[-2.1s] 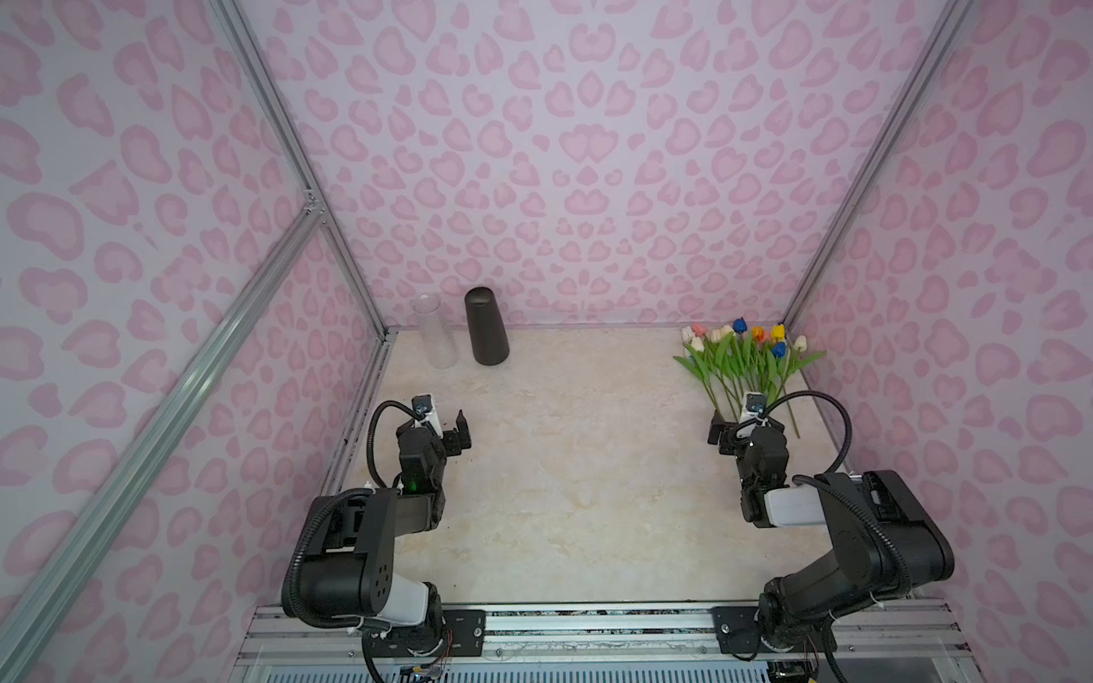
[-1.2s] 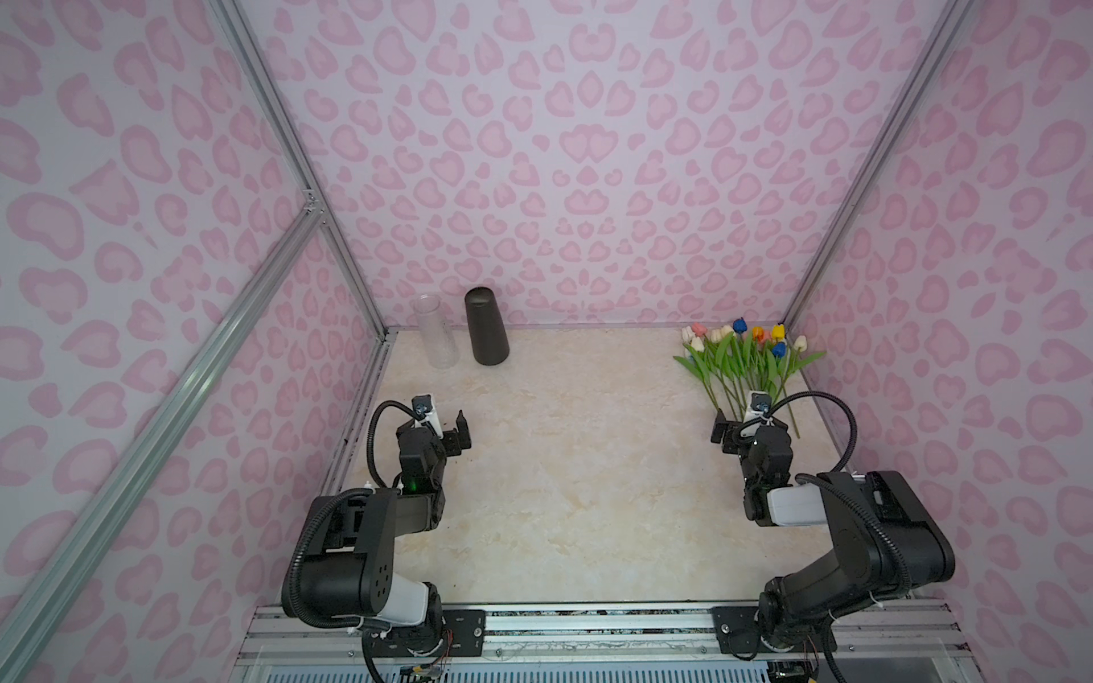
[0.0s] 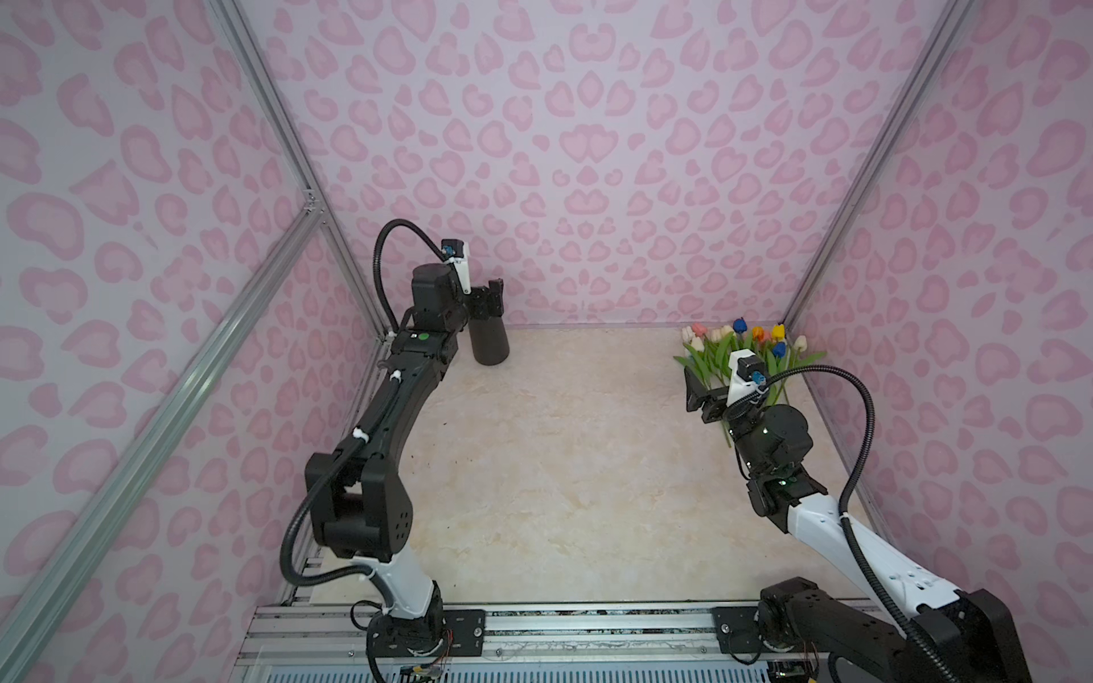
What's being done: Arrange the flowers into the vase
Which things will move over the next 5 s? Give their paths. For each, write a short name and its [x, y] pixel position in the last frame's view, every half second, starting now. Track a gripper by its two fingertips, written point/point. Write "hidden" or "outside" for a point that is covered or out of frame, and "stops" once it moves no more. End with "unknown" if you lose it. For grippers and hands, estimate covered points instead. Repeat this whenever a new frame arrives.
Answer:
dark grey vase: [487, 326] [487, 326] [487, 326] [487, 325] [504, 346] [527, 374] [549, 401] [574, 419] [601, 434] [610, 438] [595, 415]
robot's left gripper: [458, 280]/[501, 282] [464, 291]/[503, 292] [464, 305]/[501, 305] [469, 306]/[503, 308] [472, 307]/[502, 310] [482, 331]/[513, 334] [528, 374]/[559, 387] [597, 410]/[624, 435] [603, 413]/[630, 440] [604, 410]/[632, 435] [585, 395]/[613, 418]
robot's right gripper: [688, 367]/[734, 358] [701, 389]/[749, 380] [668, 394]/[709, 375] [617, 417]/[648, 382] [625, 413]/[659, 380] [645, 401]/[687, 376] [652, 401]/[695, 380] [650, 394]/[693, 375] [636, 394]/[676, 375] [633, 397]/[673, 377] [638, 383]/[682, 366]

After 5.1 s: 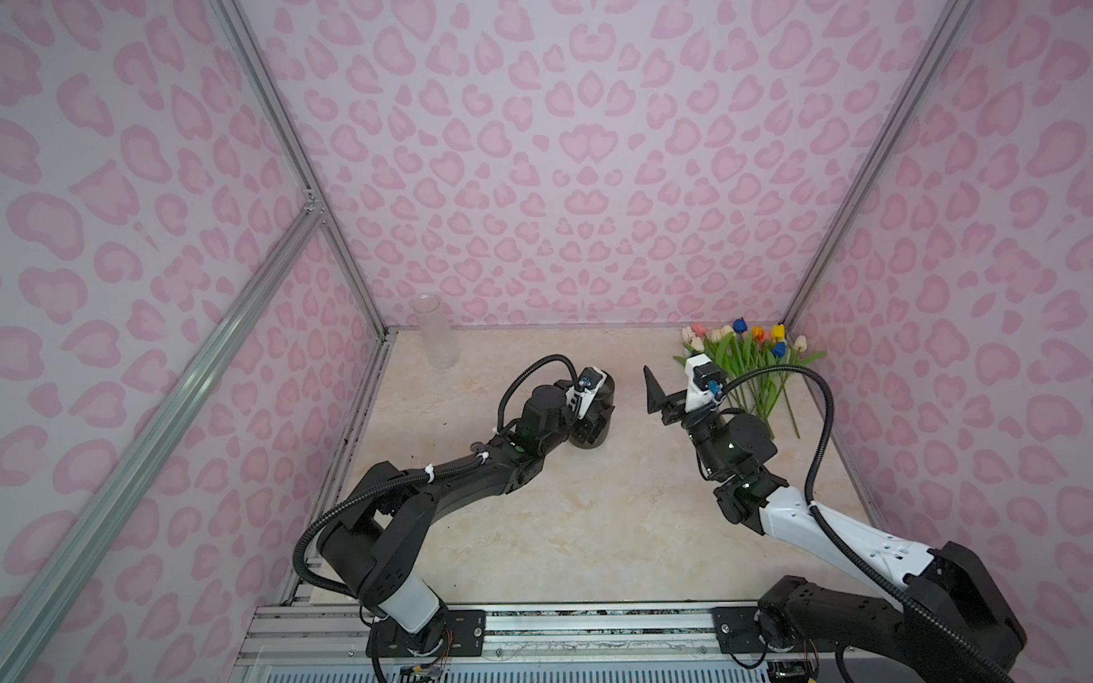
robot's left gripper: [585, 384]/[614, 407] [603, 385]/[629, 409] [602, 383]/[629, 407] [589, 365]/[625, 393] [564, 374]/[604, 405] stops
robot's right gripper: [647, 367]/[692, 352] [728, 325]/[766, 330] [706, 354]/[738, 356] [699, 360]/[727, 361] [701, 383]/[716, 382] [703, 397]/[714, 396] [706, 398]/[709, 398] [705, 391]/[714, 390] stops

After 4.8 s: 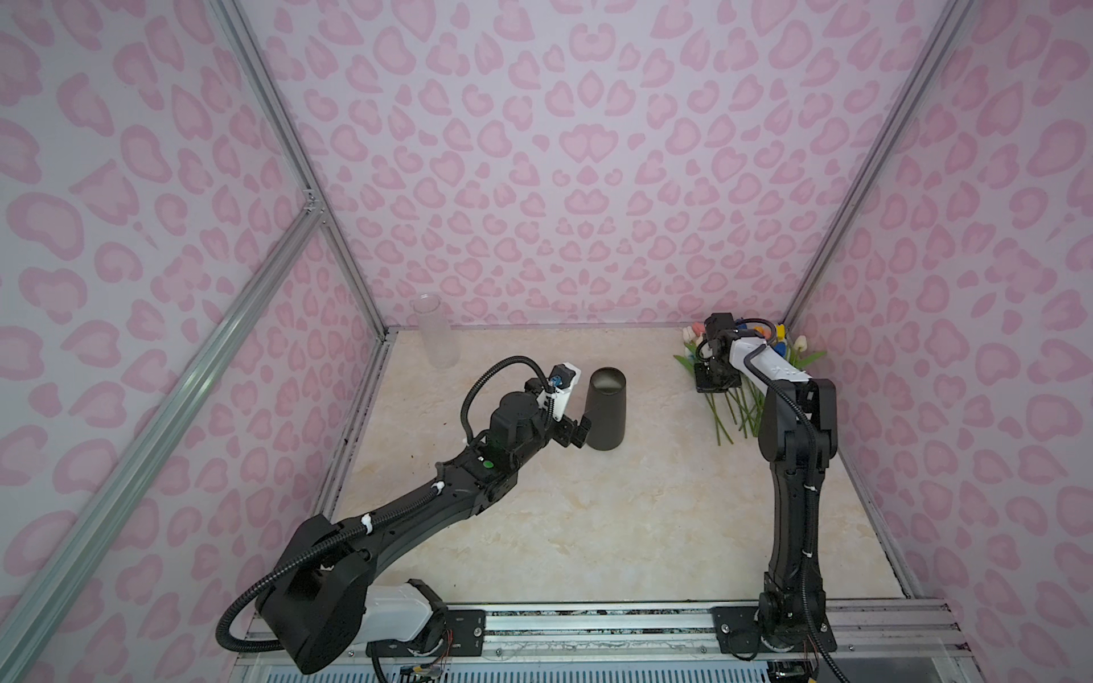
cream tulip: [716, 381] [717, 379] [724, 340] [669, 320] [632, 312] [622, 314] [622, 317] [616, 335] [604, 380] stops
robot's left gripper: [561, 379]/[599, 405] [561, 380]/[599, 406] [546, 373]/[588, 398] [502, 369]/[547, 382] [496, 379]/[541, 393] [496, 388]/[541, 405] [502, 388]/[545, 406] [517, 374]/[557, 393] [515, 376]/[556, 394] [515, 376]/[556, 394] [539, 369]/[576, 398]
robot's right gripper: [709, 391]/[711, 391] [712, 385]/[713, 385] [718, 346]/[718, 346] [660, 326]/[661, 325] [617, 312]/[618, 312] [601, 330]/[602, 329] [623, 307]/[623, 307] [611, 335]/[611, 334] [595, 368]/[605, 359] [603, 373]/[616, 358] [689, 331]/[708, 327]

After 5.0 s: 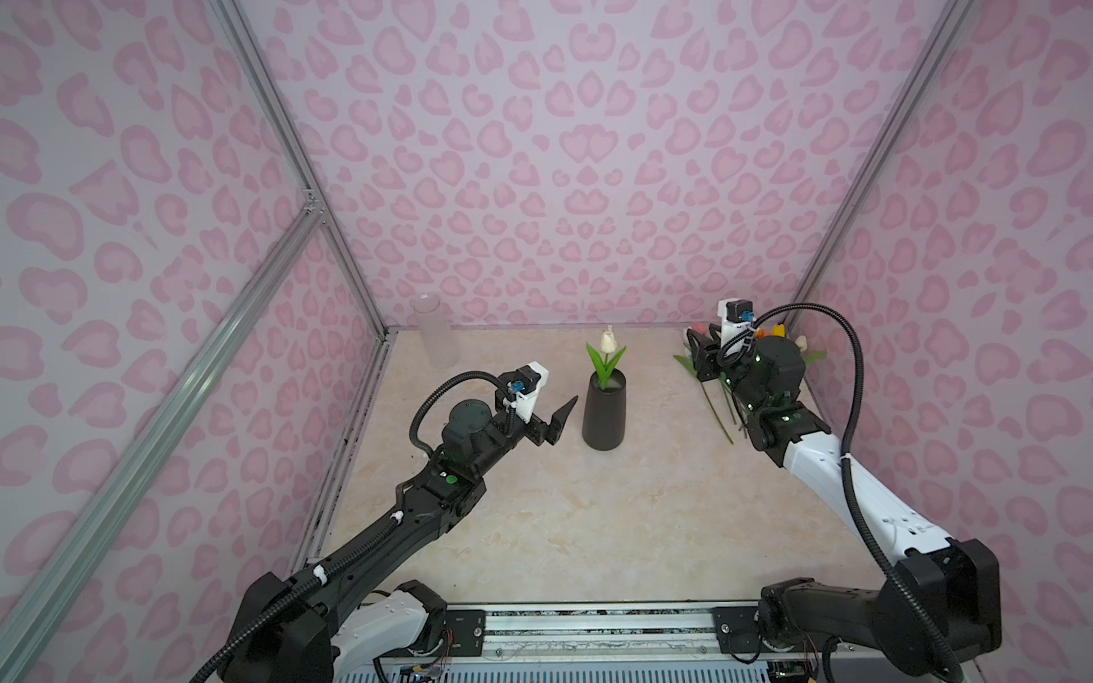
white tulip: [707, 388] [707, 388] [707, 388] [705, 388] [695, 387] [678, 378] [669, 338] [654, 301] [651, 287] [630, 319] [623, 352]
robot's left gripper: [539, 369]/[576, 398] [548, 389]/[581, 423] [551, 391]/[583, 423] [551, 391]/[583, 422] [551, 389]/[583, 420] [550, 388]/[582, 418] [541, 378]/[577, 405] stops
robot's right gripper: [689, 331]/[708, 327] [704, 391]/[723, 391] [698, 402]/[715, 402] [698, 394]/[713, 394] [695, 394]/[697, 394] [679, 383]/[680, 383] [672, 350]/[672, 349] [652, 324]/[652, 323] [642, 309]/[643, 308] [626, 333]/[627, 333] [619, 351]/[620, 351]

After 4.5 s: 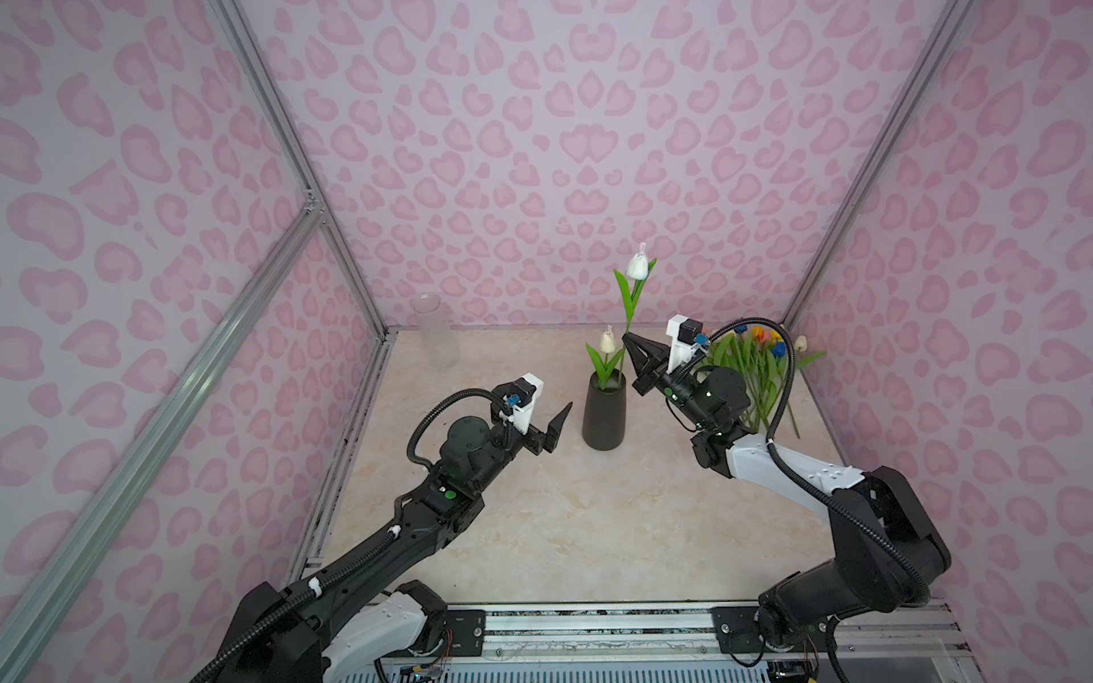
white tulip: [628, 321] [622, 355] [617, 386] stops
pink tulip: [716, 374] [716, 374] [716, 374] [716, 374] [716, 374] [716, 374] [716, 374] [716, 374] [718, 371] [727, 353] [720, 329]
robot's right gripper: [626, 335]/[626, 335] [619, 353]/[620, 353] [619, 362]/[624, 358] [641, 343]/[654, 336] [704, 322]/[716, 321] [719, 381]/[728, 382] [717, 381]/[726, 382] [716, 379]/[721, 380] [720, 376]/[720, 376] [727, 358]/[728, 358] [717, 350]/[717, 349]

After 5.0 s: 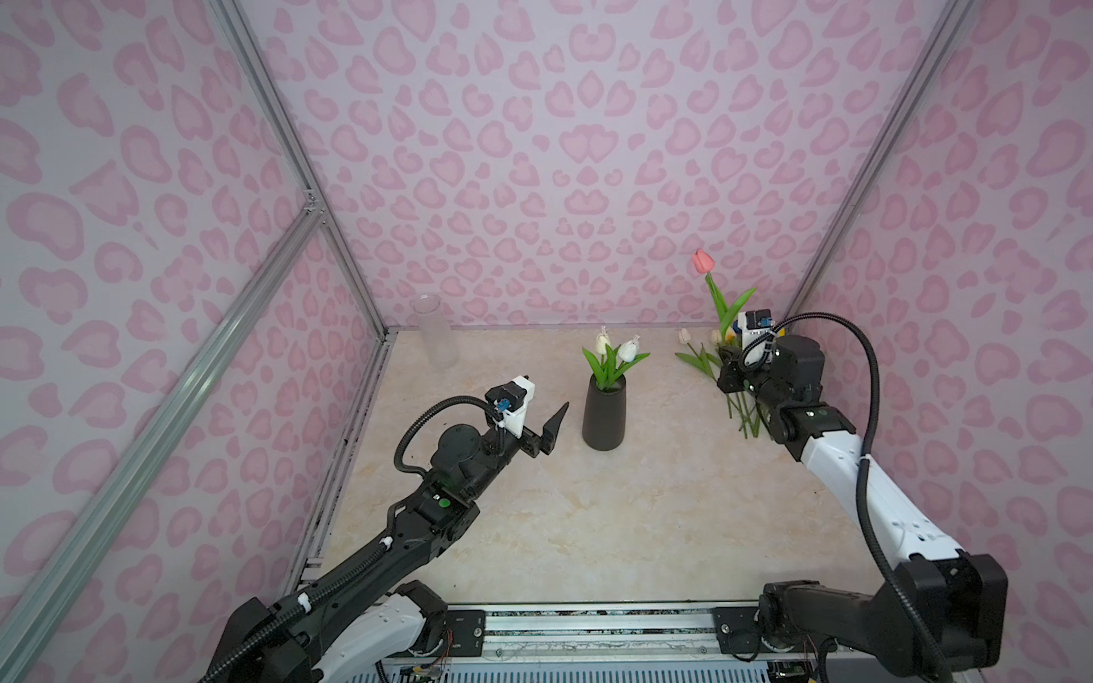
pink tulip: [722, 330] [686, 326] [650, 322] [629, 318] [613, 339] [602, 364] [598, 381] stops
robot's left gripper: [529, 378]/[567, 403] [531, 375]/[570, 400] [532, 375]/[570, 399] [525, 373]/[564, 398] [525, 374]/[565, 399] [528, 375]/[568, 399] [531, 374]/[570, 398] [532, 368]/[572, 393] [566, 375]/[599, 413] [578, 388]/[607, 424] [575, 385]/[605, 420]
robot's right gripper: [719, 350]/[720, 349] [696, 352]/[697, 352] [636, 347]/[636, 347] [617, 334]/[618, 333] [604, 354]/[604, 354] [603, 366]/[605, 364] [602, 373]/[613, 365] [648, 340]/[667, 328] [724, 330]/[743, 332] [722, 377]/[737, 377] [715, 396]/[729, 396]

